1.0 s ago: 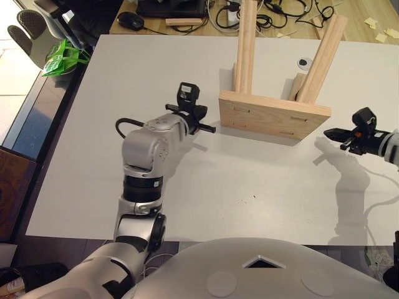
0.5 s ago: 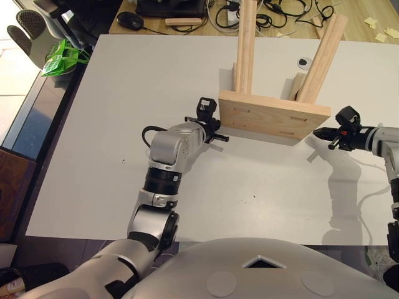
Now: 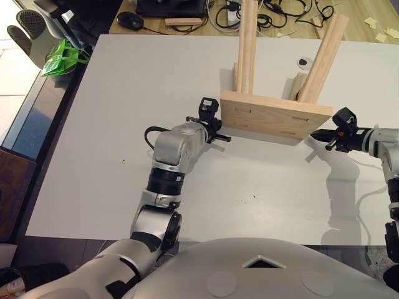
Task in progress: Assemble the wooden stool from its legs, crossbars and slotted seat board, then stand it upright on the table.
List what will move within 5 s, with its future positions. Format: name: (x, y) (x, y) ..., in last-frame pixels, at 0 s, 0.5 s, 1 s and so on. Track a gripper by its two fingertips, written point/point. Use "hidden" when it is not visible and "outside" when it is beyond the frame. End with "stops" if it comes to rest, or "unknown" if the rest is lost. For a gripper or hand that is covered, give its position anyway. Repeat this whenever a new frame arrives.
wooden stool: (278, 89) (280, 88) (279, 85) (278, 81) (276, 74) (270, 58) (266, 48) (262, 42) (256, 42) (233, 50) (220, 55)
left gripper: (221, 121)/(222, 123) (223, 121)/(224, 124) (221, 119)/(222, 121) (219, 116)/(221, 118) (216, 110)/(217, 112) (205, 92)/(206, 95) (199, 78)/(201, 81) (193, 61)/(195, 64) (184, 38)/(187, 40) (229, 44)/(231, 46) (205, 14)/(208, 14)
right gripper: (310, 135)/(310, 133) (309, 135)/(309, 133) (310, 133)/(310, 130) (311, 130)/(311, 128) (311, 126)/(312, 123) (310, 114)/(311, 111) (314, 99)/(315, 96) (318, 85)/(319, 82) (322, 69)/(323, 66) (301, 72)/(302, 69) (309, 32)/(313, 30)

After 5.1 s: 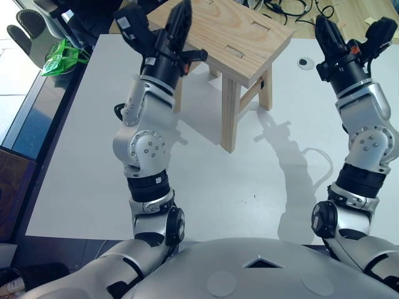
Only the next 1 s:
left gripper: (186, 0)/(190, 0) (179, 28)/(183, 29) (181, 31)/(185, 32)
right gripper: (317, 17)/(321, 15) (350, 21)/(353, 21) (344, 36)/(348, 35)

